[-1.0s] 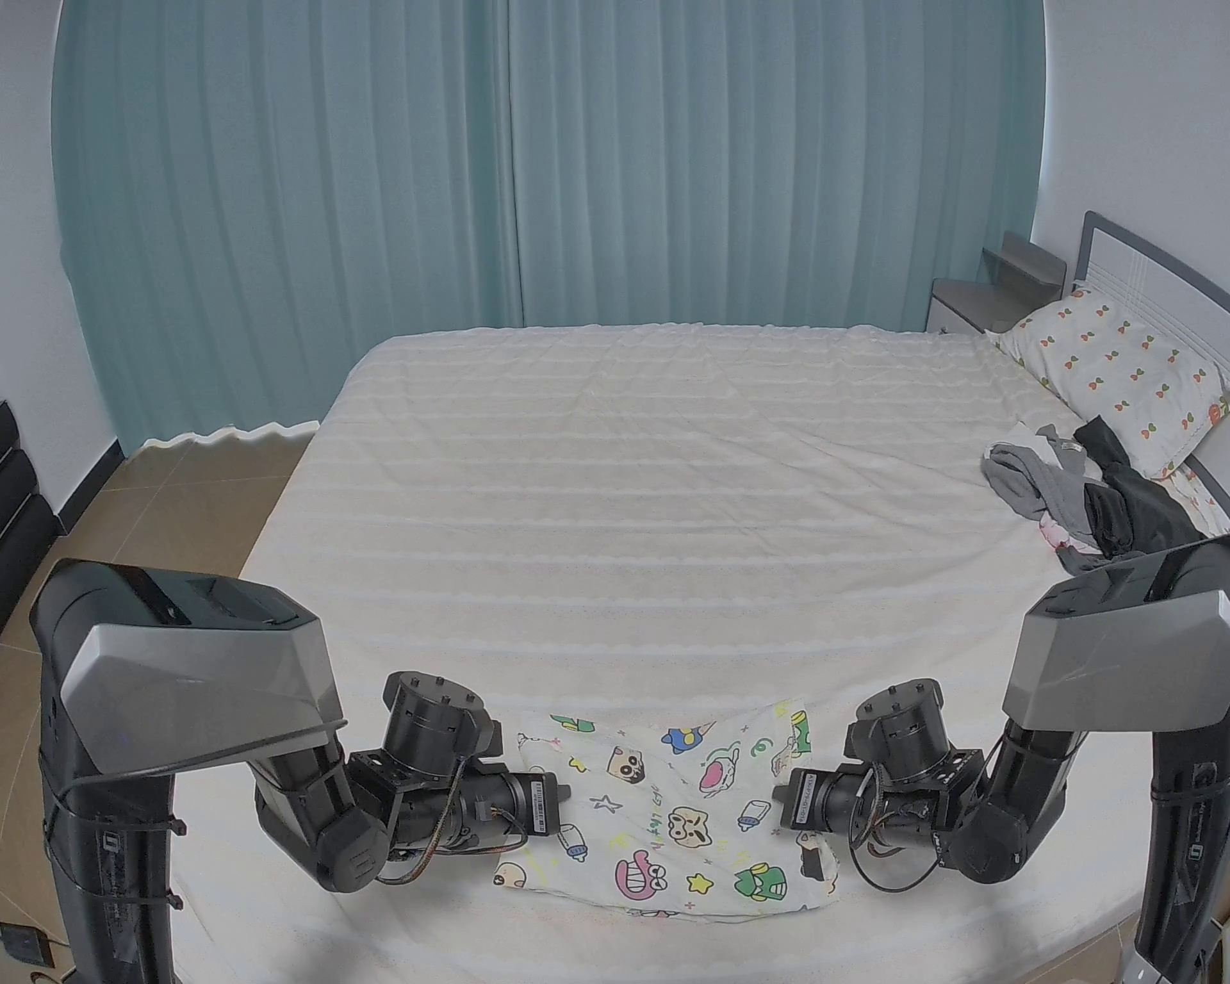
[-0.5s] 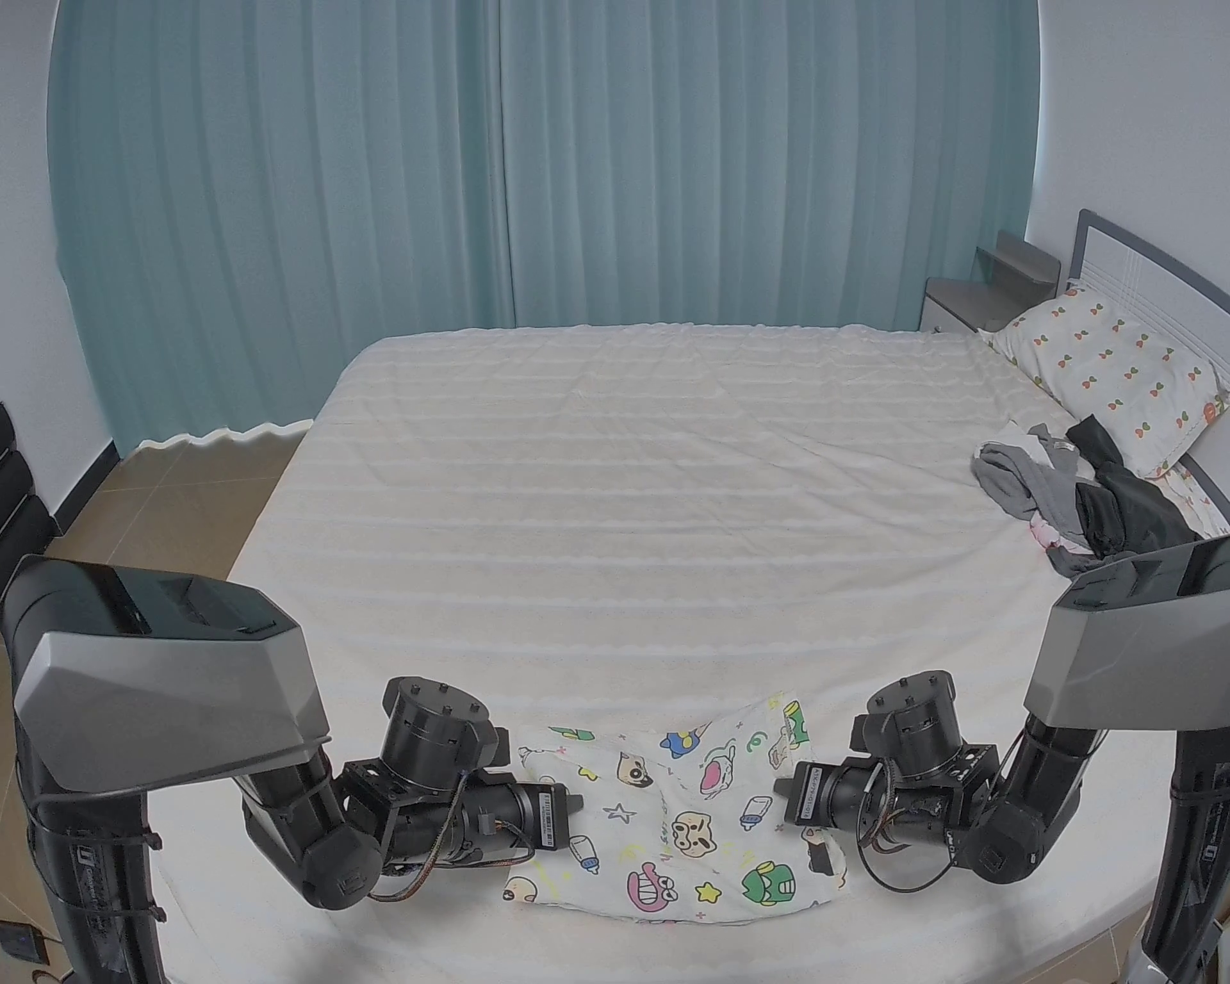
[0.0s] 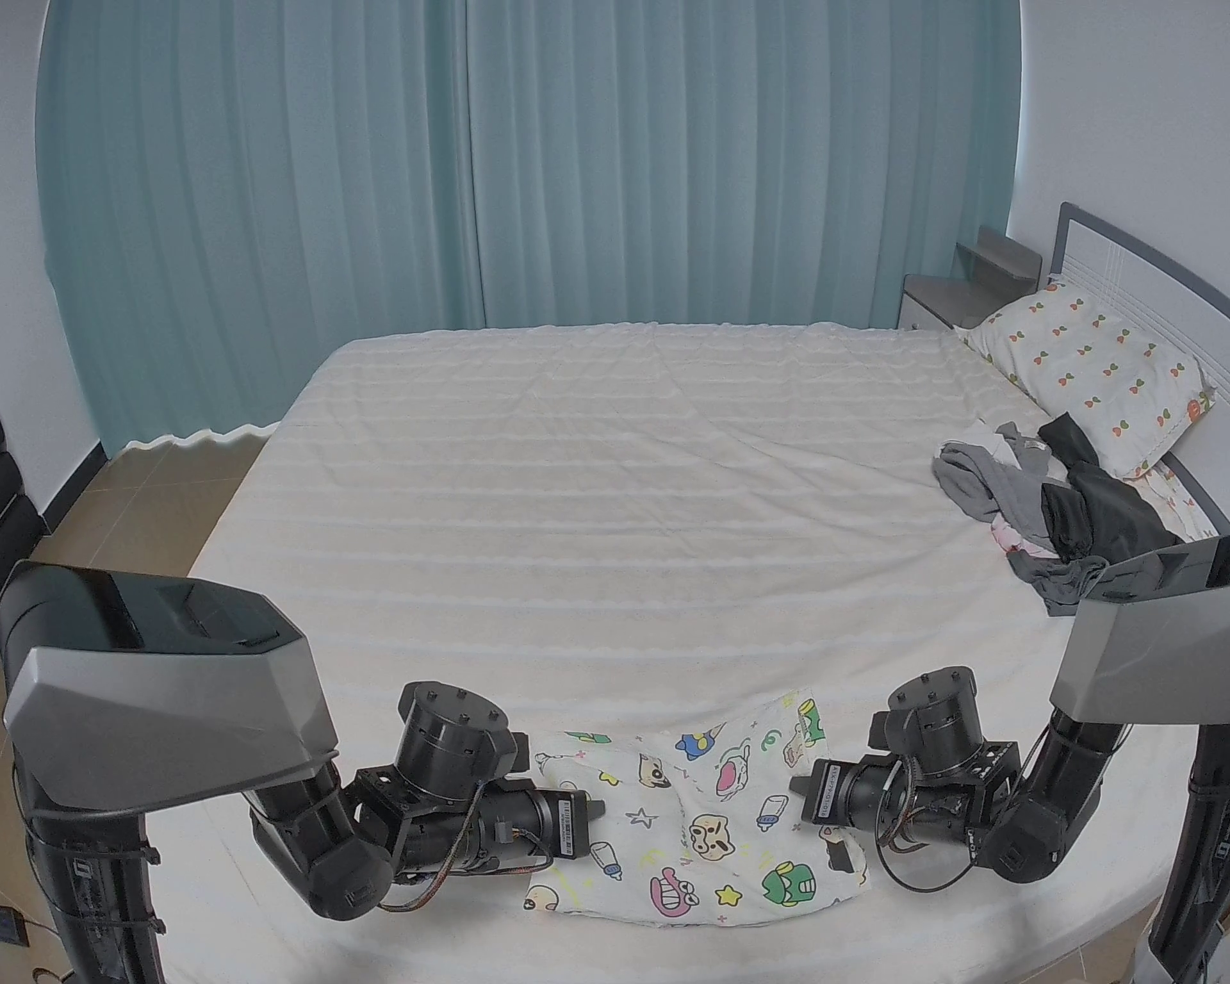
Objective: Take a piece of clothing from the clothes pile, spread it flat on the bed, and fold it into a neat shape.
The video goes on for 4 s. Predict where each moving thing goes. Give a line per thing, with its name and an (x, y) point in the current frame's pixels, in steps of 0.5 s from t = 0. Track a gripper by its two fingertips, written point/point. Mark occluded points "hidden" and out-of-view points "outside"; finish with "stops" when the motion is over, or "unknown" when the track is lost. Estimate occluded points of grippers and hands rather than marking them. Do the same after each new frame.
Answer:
robot's left gripper: (592, 806)/(599, 806) (600, 807)/(606, 808) (589, 815)/(595, 815) (511, 819)/(598, 820) (390, 733)/(475, 716) (235, 672)/(328, 641) (39, 690)/(116, 657) outside/(62, 801) unknown
robot's right gripper: (796, 780)/(802, 780) (802, 776)/(807, 777) (798, 790)/(804, 791) (784, 794)/(859, 805) (894, 688)/(963, 711) (1041, 681)/(1107, 686) (1139, 767)/(1193, 747) (1133, 839)/(1201, 784) unknown

